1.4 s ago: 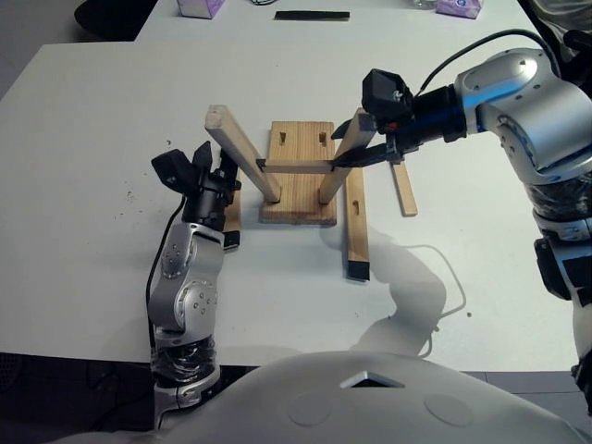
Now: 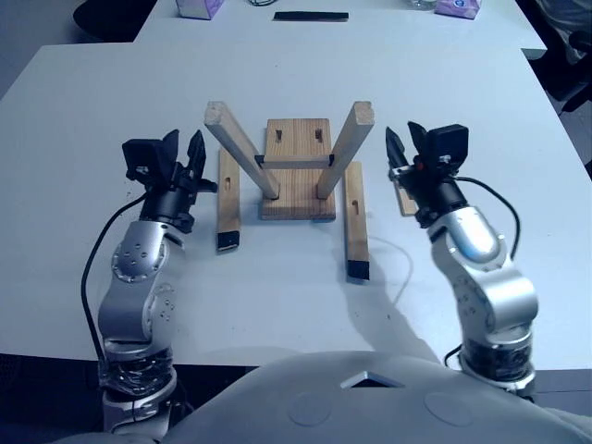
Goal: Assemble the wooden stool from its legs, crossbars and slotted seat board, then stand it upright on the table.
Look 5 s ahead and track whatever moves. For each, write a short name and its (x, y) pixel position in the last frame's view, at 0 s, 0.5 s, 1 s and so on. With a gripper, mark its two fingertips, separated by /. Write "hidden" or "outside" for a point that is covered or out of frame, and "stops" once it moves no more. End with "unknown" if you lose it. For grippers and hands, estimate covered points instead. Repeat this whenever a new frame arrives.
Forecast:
partly assembled wooden stool: (295, 163) (299, 163) (302, 163) (306, 164) (307, 164) (308, 165) (308, 165) (308, 165) (293, 165) (274, 167) (267, 164)
wooden leg with black tip: (228, 195) (228, 195) (228, 195) (228, 195) (228, 195) (228, 195) (228, 195) (228, 195) (228, 195) (216, 193) (211, 192)
left gripper: (178, 130)/(200, 130) (193, 130)/(210, 130) (209, 130)/(220, 130) (225, 130)/(230, 130) outside (235, 0)/(248, 0) (252, 57)/(259, 58) (244, 153)/(249, 155) (260, 182)/(264, 185) (249, 172)/(253, 175) (237, 164)/(240, 167)
right gripper: (387, 127)/(409, 121) (382, 129)/(398, 124) (377, 130)/(388, 127) (372, 132)/(377, 130) outside (341, 0)/(351, 0) (346, 49)/(353, 46) (361, 130)/(366, 124) (338, 172)/(340, 166) (292, 191)/(294, 187) (308, 154)/(310, 150)

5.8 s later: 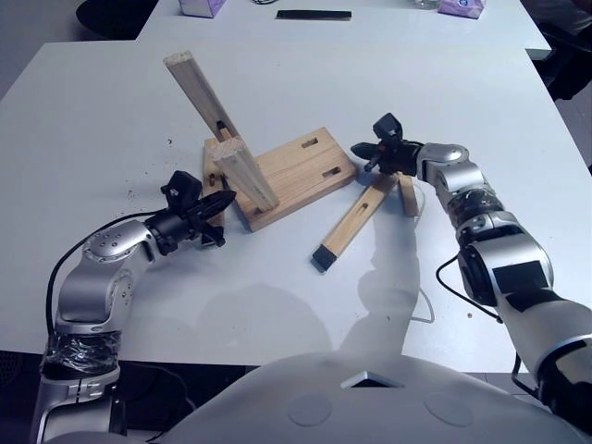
partly assembled wooden stool: (266, 160) (269, 159) (271, 158) (276, 153) (279, 150) (280, 146) (279, 136) (297, 140) (304, 140) stops
wooden leg with black tip: (355, 219) (355, 219) (355, 219) (359, 224) (361, 227) stops
left gripper: (233, 191)/(237, 194) (245, 191)/(248, 195) (256, 192)/(259, 196) (233, 158)/(236, 161) (233, 164)/(237, 167) (261, 200)/(265, 204) (277, 192)/(280, 195) (266, 186)/(270, 189) (265, 180)/(269, 183) (212, 142)/(216, 143) (198, 134)/(203, 135)
right gripper: (351, 150)/(352, 146) (347, 166)/(348, 162) (343, 182)/(344, 179) (339, 185)/(340, 181) (346, 168)/(348, 164) (358, 150)/(360, 146) (352, 171)/(353, 167) (344, 197)/(345, 193) (339, 205)/(339, 202) (413, 140)/(416, 134) (406, 188)/(422, 179)

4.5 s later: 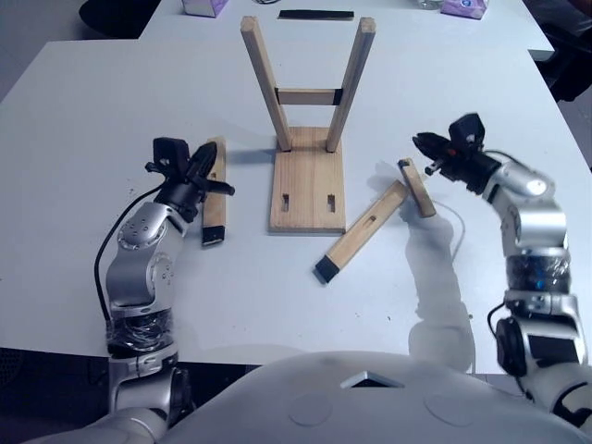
short wooden crossbar: (416, 187) (416, 187) (416, 187) (415, 187) (427, 148) (417, 73) (363, 9) (340, 41) (334, 63) (333, 61) (311, 78)
left gripper: (212, 142)/(216, 143) (198, 134)/(203, 135) (195, 136)/(200, 137) (199, 142)/(204, 143) (198, 121)/(203, 122) (220, 66)/(228, 67) (279, 0)/(292, 1) (308, 0)/(324, 6) (295, 0)/(318, 6) (291, 8)/(317, 19) (275, 32)/(300, 48)
right gripper: (413, 140)/(416, 134) (406, 188)/(422, 179) (409, 206)/(429, 196) (410, 207)/(429, 199) (422, 173)/(440, 167) (418, 103)/(434, 94) (379, 44)/(390, 24) (367, 83)/(373, 62) (368, 109)/(372, 91) (370, 114)/(374, 96) (375, 122)/(380, 104)

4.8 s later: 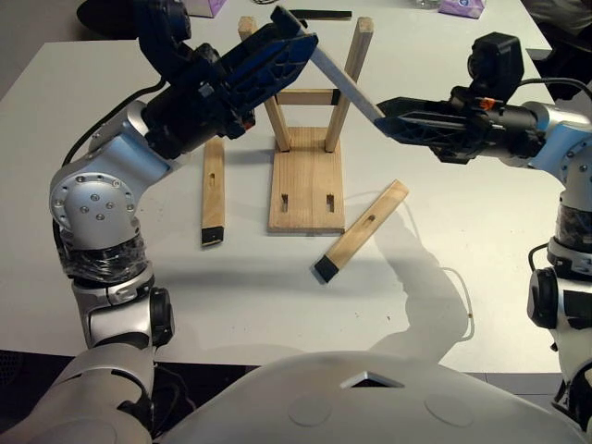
short wooden crossbar: (331, 68) (280, 92) (229, 115) (179, 138) (195, 156) (199, 167) (199, 175) (200, 183) (202, 173) (200, 168) (205, 169)
wooden leg with black tip: (213, 191) (213, 191) (213, 191) (213, 191) (213, 191) (215, 197) (217, 204) (220, 213) (222, 203) (221, 197) (223, 198)
left gripper: (290, 19)/(317, 36) (253, 51)/(274, 67) (215, 82)/(231, 98) (177, 114)/(188, 129) (199, 135)/(205, 151) (204, 147)/(209, 163) (205, 157)/(210, 173) (205, 165)/(210, 180) (207, 151)/(213, 168) (187, 124)/(201, 138) (147, 82)/(171, 82)
right gripper: (374, 123)/(377, 105) (377, 119)/(384, 102) (381, 116)/(390, 100) (385, 112)/(397, 98) (379, 113)/(392, 100) (377, 117)/(390, 105) (376, 123)/(389, 112) (375, 132)/(388, 122) (370, 133)/(383, 124) (370, 137)/(383, 130) (370, 145)/(383, 138)

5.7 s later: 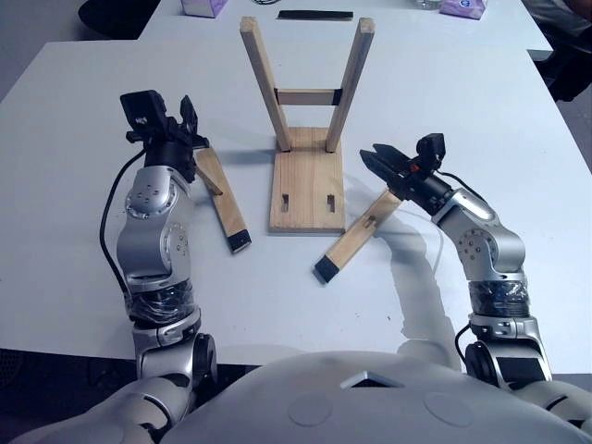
short wooden crossbar: (204, 169) (201, 169) (201, 169) (204, 168) (144, 82) (98, 18) hidden (244, 36) (254, 37) (308, 142) (310, 154)
wooden leg with black tip: (224, 198) (224, 198) (224, 198) (222, 198) (176, 109) (191, 27) (293, 29) (339, 66) (344, 69) (370, 140) (368, 150)
left gripper: (159, 97)/(187, 94) (96, 99)/(125, 90) (201, 209)/(227, 202) (217, 217)/(240, 213) (178, 148)/(202, 143) (186, 72)/(213, 76) (260, 73)/(287, 97) (283, 124)/(306, 154) (286, 124)/(309, 154) (189, 130)/(214, 133) (190, 135)/(214, 137)
right gripper: (360, 151)/(373, 144) (360, 153)/(374, 146) (362, 168)/(376, 162) (357, 169)/(370, 162) (358, 128)/(376, 119) (364, 58)/(382, 52) (366, 0)/(376, 0) (360, 0)/(367, 0) (359, 0)/(367, 0) (353, 123)/(356, 96) (352, 139)/(354, 113)

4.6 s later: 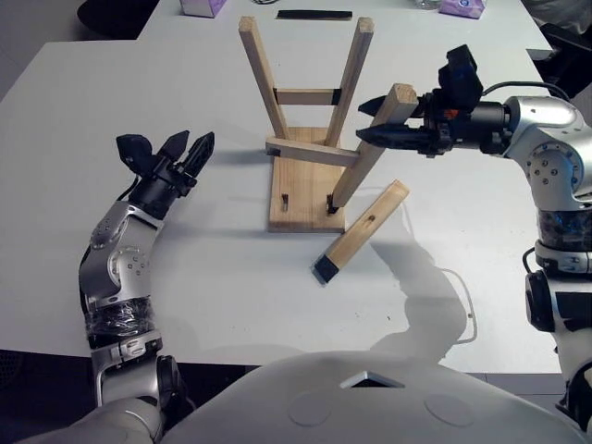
partly assembled wooden stool: (306, 140) (307, 137) (297, 129) (283, 120) (291, 126) (300, 134) (292, 133) stops
short wooden crossbar: (313, 153) (309, 155) (294, 155) (278, 144) (286, 152) (293, 163) (279, 164) (278, 161) stops
wooden leg with black tip: (372, 148) (366, 151) (350, 151) (333, 139) (342, 145) (351, 154) (333, 156) stops
wooden leg with black tip: (362, 230) (362, 230) (362, 230) (362, 230) (362, 230) (362, 230) (362, 230) (362, 230) (362, 230) (380, 224) (385, 221)
left gripper: (190, 130)/(214, 132) (190, 137)/(214, 138) (208, 148)/(231, 150) (230, 161)/(253, 164) (242, 177)/(266, 181) (251, 189)/(275, 194) (254, 187)/(277, 192) (249, 190)/(273, 194) (238, 190)/(262, 192) (232, 199)/(257, 197) (224, 197)/(249, 194)
right gripper: (355, 133)/(358, 107) (351, 141)/(353, 115) (333, 149)/(335, 121) (315, 140)/(315, 114) (325, 148)/(324, 123) (332, 159)/(332, 133) (315, 167)/(319, 140) (333, 203)/(340, 171) (324, 259)/(331, 223) (365, 273)/(366, 237) (384, 254)/(395, 224)

